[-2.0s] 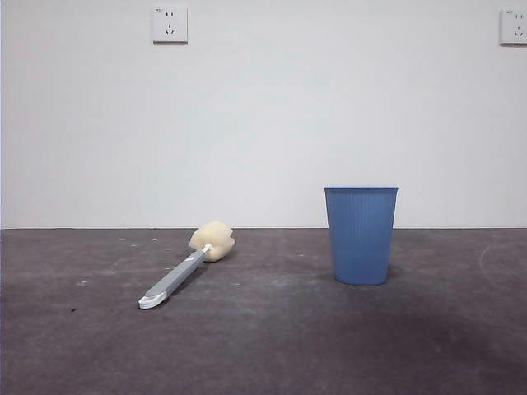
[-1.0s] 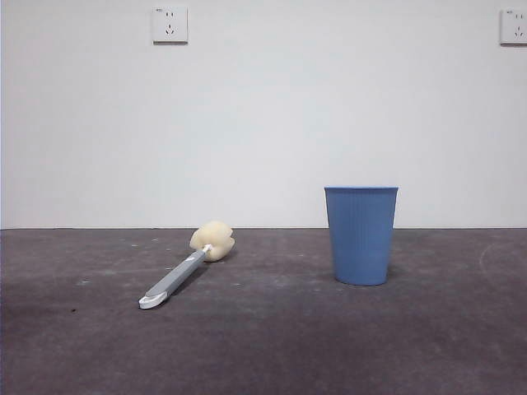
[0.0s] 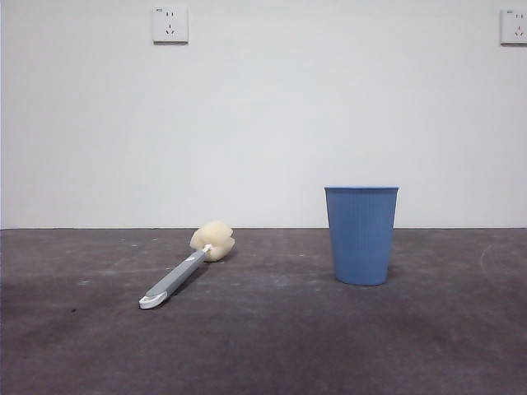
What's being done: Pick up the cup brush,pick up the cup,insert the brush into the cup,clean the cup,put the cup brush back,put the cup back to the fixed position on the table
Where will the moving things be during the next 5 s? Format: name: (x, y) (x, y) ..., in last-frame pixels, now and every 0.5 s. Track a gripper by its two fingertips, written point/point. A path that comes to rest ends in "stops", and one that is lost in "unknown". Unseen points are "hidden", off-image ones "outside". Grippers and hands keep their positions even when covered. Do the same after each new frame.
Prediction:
cup brush with grey handle and cream sponge head: (189, 263) (189, 263) (189, 263) (189, 263) (194, 264) (193, 186) (150, 65) (139, 74) (135, 80) (132, 84) (132, 98)
blue ribbed plastic cup: (361, 235) (361, 235) (361, 235) (361, 235) (361, 235) (361, 235) (361, 235) (361, 235) (360, 234) (357, 232) (383, 192)
left gripper: outside (42, 152)/(107, 121) (126, 244)/(196, 250) (129, 277)/(193, 284) (153, 286)/(169, 295) (145, 203)/(161, 210) (91, 74)/(106, 84) (75, 82)/(88, 92) (70, 85)/(82, 95) (65, 87)/(77, 97) (34, 99)/(45, 110)
right gripper: outside outside outside outside outside outside (376, 166)/(455, 197) (341, 212)/(416, 225) (331, 230)/(398, 237) (328, 238)/(384, 242) (357, 209)/(412, 202)

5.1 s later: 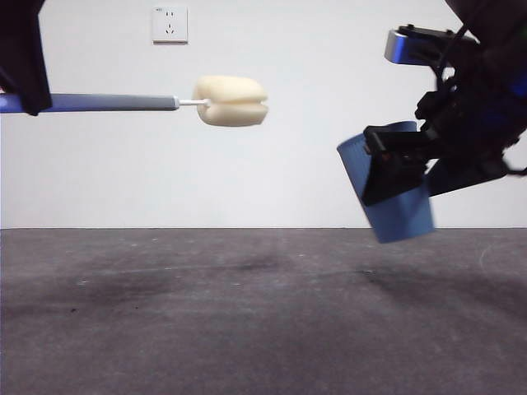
cup brush with grey handle and cream sponge head: (132, 102) (158, 142) (189, 146) (215, 165) (204, 165) (241, 172) (169, 139) (123, 105) (158, 233) (174, 266) (175, 269)
blue ribbed plastic cup: (390, 181) (400, 171) (385, 168) (373, 165) (383, 167) (375, 165) (405, 157) (463, 30) (444, 3) (427, 10) (410, 60)
left gripper: (26, 102)/(37, 114) (8, 131)/(17, 144) (54, 136)/(60, 150) (93, 155)/(98, 170) (74, 155)/(80, 170) (135, 170)/(139, 185) (34, 127)/(42, 141) (38, 107)/(51, 117) (113, 257)/(130, 266) (131, 293)/(170, 295) (125, 266)/(186, 256)
right gripper: (365, 202)/(420, 191) (406, 209)/(424, 166) (409, 211)/(399, 152) (401, 212)/(382, 150) (411, 213)/(390, 151) (405, 211)/(383, 150) (422, 199)/(419, 146) (455, 66)/(494, 35) outside outside (373, 57)/(444, 70)

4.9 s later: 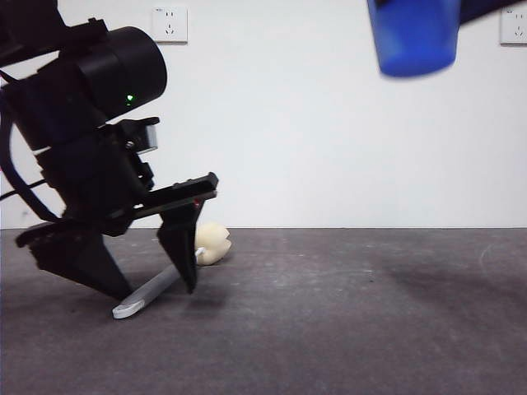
blue ribbed plastic cup: (415, 16) (399, 166) (388, 224) (372, 237) stops
left gripper: (129, 297)/(191, 291) (113, 190)/(174, 171) (100, 167)/(159, 147) (99, 165)/(157, 147) (98, 167)/(157, 148) (88, 179)/(145, 162) (90, 192)/(131, 179) (122, 179)/(134, 173) (131, 173)/(142, 167) (72, 12)/(80, 10) outside
right gripper: (377, 6)/(451, 21) (363, 181)/(428, 189) (358, 232)/(414, 238) (343, 246)/(399, 249) (337, 250)/(403, 250) (358, 224)/(433, 233) (410, 140)/(482, 168) (460, 51)/(488, 77) (476, 70)/(483, 76) stops

